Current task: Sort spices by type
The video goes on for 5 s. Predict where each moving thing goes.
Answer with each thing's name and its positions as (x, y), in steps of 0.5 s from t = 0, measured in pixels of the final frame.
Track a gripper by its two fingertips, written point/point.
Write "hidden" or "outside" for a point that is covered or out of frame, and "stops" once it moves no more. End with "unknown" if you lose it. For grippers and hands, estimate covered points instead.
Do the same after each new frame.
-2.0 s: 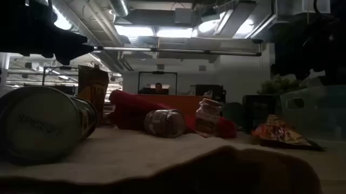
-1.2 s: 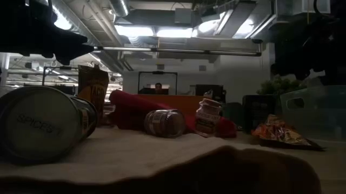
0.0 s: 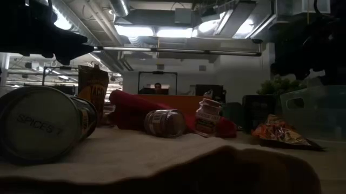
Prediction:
small orange seasoning packet: (210, 105) (210, 105) (210, 105) (210, 105) (210, 105) (210, 105) (210, 105) (210, 105) (210, 105) (212, 99) (219, 87)
robot's right gripper: (275, 64)/(272, 69) (273, 55)/(270, 61) (270, 50)/(268, 61) (274, 6)/(270, 24) (243, 23)/(251, 32) (215, 53)/(225, 58) (207, 88)/(217, 91) (206, 103)/(217, 104) (205, 110)/(213, 110) (207, 109)/(207, 109) (204, 81)/(204, 81)

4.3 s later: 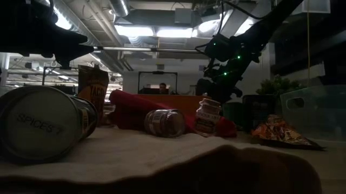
small orange seasoning packet: (210, 105) (217, 92) (223, 79) (229, 70) (232, 92) (232, 103) (233, 105) stops
robot's left gripper: (93, 51)/(87, 42) (93, 51)/(87, 42) (93, 51)/(87, 42) (93, 51)/(87, 42) (93, 51)/(87, 42) (93, 51)/(87, 42) (93, 51)/(87, 42) (93, 51)/(87, 42) (93, 45)/(88, 31) (97, 23)/(89, 5) (105, 38)/(104, 22)
robot's right gripper: (206, 109)/(209, 109) (204, 96)/(204, 96) (210, 65)/(210, 65) (233, 68)/(233, 68) (234, 93)/(234, 93) (237, 105)/(237, 105) (234, 106)/(238, 106) (241, 97)/(245, 96) (242, 82)/(246, 83) stops

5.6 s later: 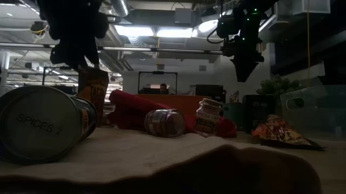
taco seasoning packet: (92, 96) (93, 96) (98, 96) (110, 80) (136, 48) (159, 30) (166, 26) (171, 24) (174, 28) (195, 26) (230, 40)
robot's left gripper: (90, 79)/(97, 68) (86, 104)/(93, 99) (89, 106)/(91, 105) (105, 81)/(105, 80) (139, 50)/(139, 50) (157, 33)/(158, 32) (163, 26)/(163, 26) (168, 28)/(168, 28) (167, 31)/(168, 28) (167, 34)/(169, 26) (166, 34)/(169, 26)
robot's right gripper: (239, 82)/(243, 82) (239, 82)/(243, 82) (239, 82)/(243, 82) (235, 79)/(238, 81) (219, 64)/(220, 69) (181, 28)/(179, 34) (169, 10)/(167, 16) (168, 13)/(167, 16) (170, 16)/(170, 16) (200, 15)/(200, 15) (234, 33)/(234, 33)

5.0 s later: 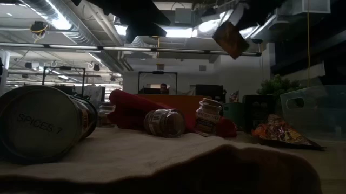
taco seasoning packet: (230, 40) (243, 76) (246, 84) (250, 93) (253, 101) hidden hidden hidden hidden hidden hidden
robot's right gripper: (234, 33)/(234, 33) (244, 71)/(244, 71) (253, 83)/(253, 83) (254, 85)/(254, 85) (250, 94)/(250, 94) (249, 99)/(250, 99) (247, 99)/(251, 100) (246, 90)/(252, 91) (240, 68)/(244, 71) (228, 50)/(230, 54) (230, 62)/(231, 65)

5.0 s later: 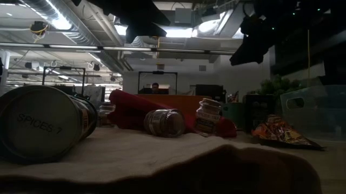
dark red seasoning packet: hidden hidden hidden hidden hidden hidden hidden hidden (227, 121) (220, 89) (209, 50)
robot's left gripper: (166, 35)/(169, 26) (166, 35)/(169, 26) (166, 35)/(169, 26) (166, 35)/(169, 26) (166, 35)/(169, 26) (166, 35)/(169, 26) (166, 35)/(169, 26) (166, 35)/(169, 26) (166, 35)/(169, 26) (167, 35)/(169, 26) (184, 23)/(185, 21)
robot's right gripper: (230, 62)/(231, 65) (226, 91)/(229, 93) (227, 103)/(229, 104) (228, 109)/(230, 110) (230, 125)/(232, 124) (227, 125)/(229, 125) (221, 114)/(224, 114) (224, 132)/(226, 130) (229, 123)/(229, 122) (224, 88)/(224, 88) (211, 45)/(211, 46)

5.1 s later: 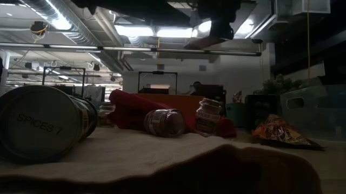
dark red seasoning packet: (207, 42) (201, 34) (199, 35) (197, 38) (196, 43) (195, 49) (196, 53) (201, 50) (206, 46) (224, 51) (245, 58)
robot's left gripper: (189, 22)/(191, 21) (199, 25)/(202, 32) (197, 30)/(200, 34) (197, 38)/(198, 38) (193, 53)/(193, 53) (193, 57)/(193, 57) (197, 46)/(197, 46) (200, 38)/(200, 37) (199, 39)/(202, 35) (197, 41)/(203, 34) (195, 46)/(201, 39)
robot's right gripper: (211, 42)/(211, 42) (211, 33)/(211, 33) (208, 33)/(209, 34) (204, 32)/(205, 37) (210, 40)/(209, 49) (219, 36)/(214, 47) (208, 41)/(203, 47) (207, 41)/(203, 46) (209, 44)/(208, 45) (232, 52)/(231, 52) (249, 55)/(249, 55)

